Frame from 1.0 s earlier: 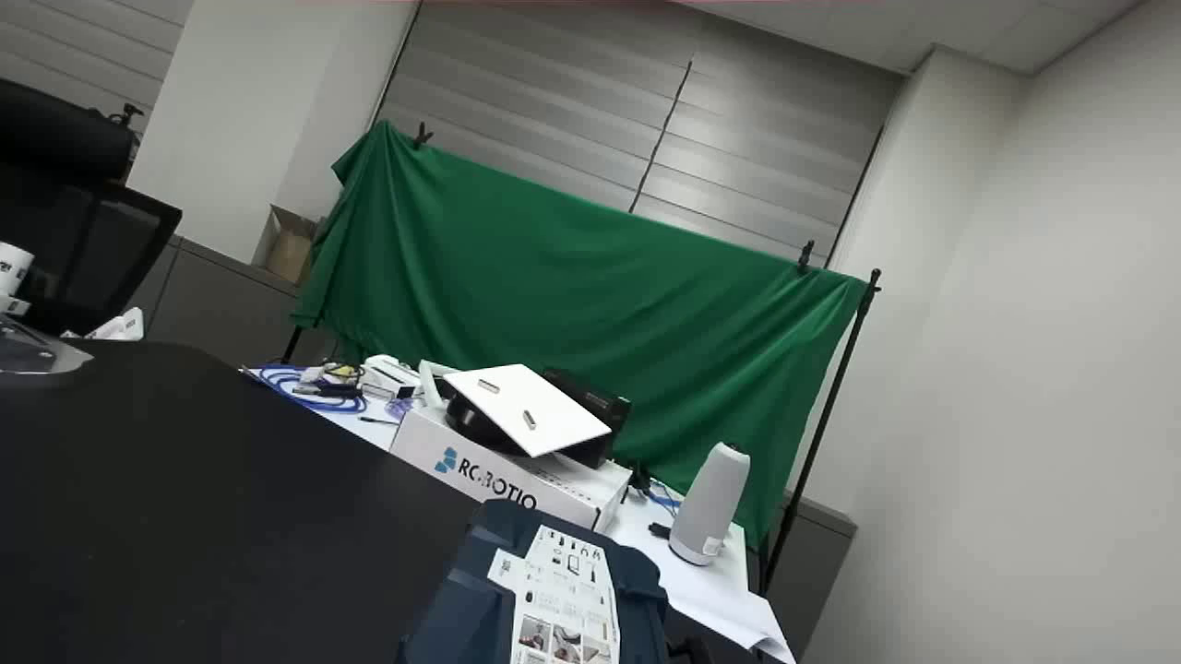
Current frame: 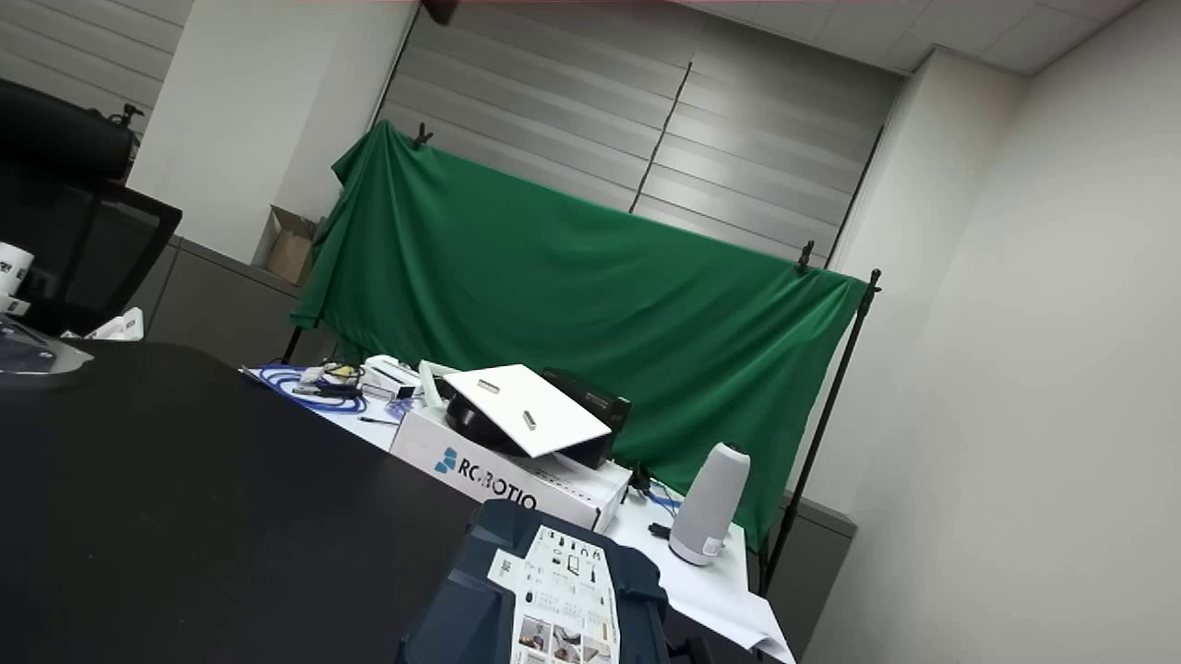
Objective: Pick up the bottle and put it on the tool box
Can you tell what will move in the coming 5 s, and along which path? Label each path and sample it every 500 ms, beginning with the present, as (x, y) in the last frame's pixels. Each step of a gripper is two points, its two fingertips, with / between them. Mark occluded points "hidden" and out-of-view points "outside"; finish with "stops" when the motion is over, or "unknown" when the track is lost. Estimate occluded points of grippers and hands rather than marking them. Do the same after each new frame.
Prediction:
gripper: (432, 9)/outside (630, 233)/(506, 199) (653, 445)/(559, 386) (598, 592)/(541, 511) outside/(495, 585) outside/(496, 583) outside/(493, 593) outside/(456, 654) outside outside outside

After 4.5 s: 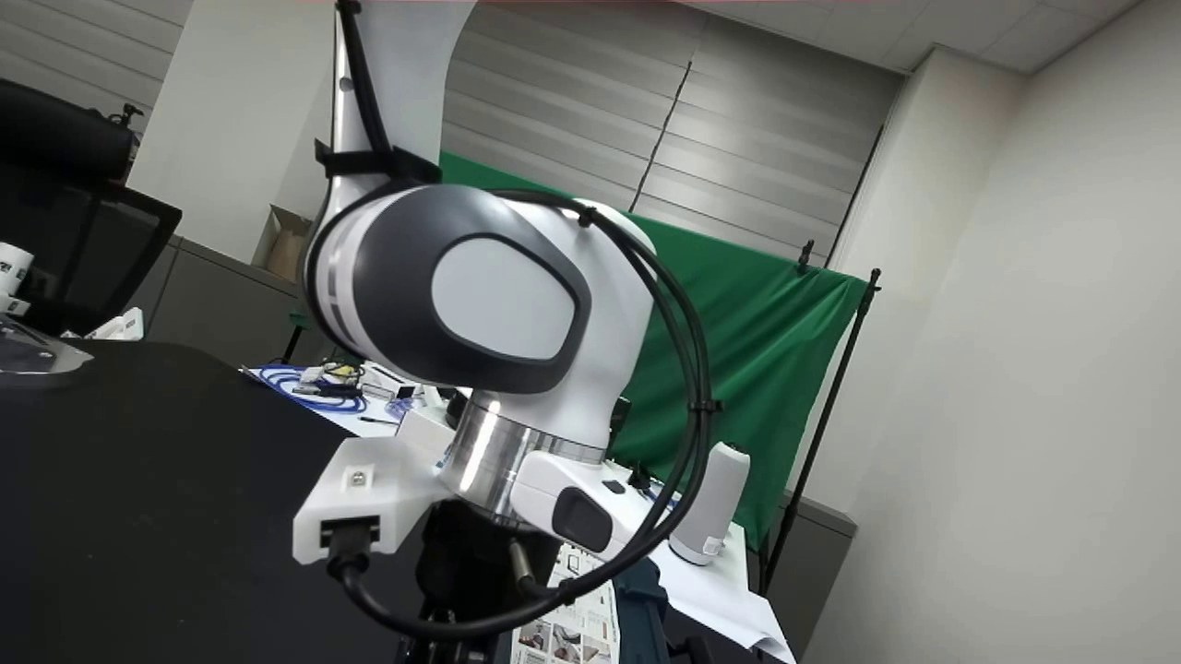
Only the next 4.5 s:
dark glass bottle with cap: hidden hidden (400, 653) (441, 605) (509, 524) (578, 573) (636, 617) stops
gripper: outside outside outside/(415, 631) (485, 564)/(473, 520) (550, 499)/(531, 466) (655, 534)/(629, 501) (677, 602)/(649, 565) (674, 609)/(647, 573) (671, 607)/(637, 562) (702, 533)/(658, 489)

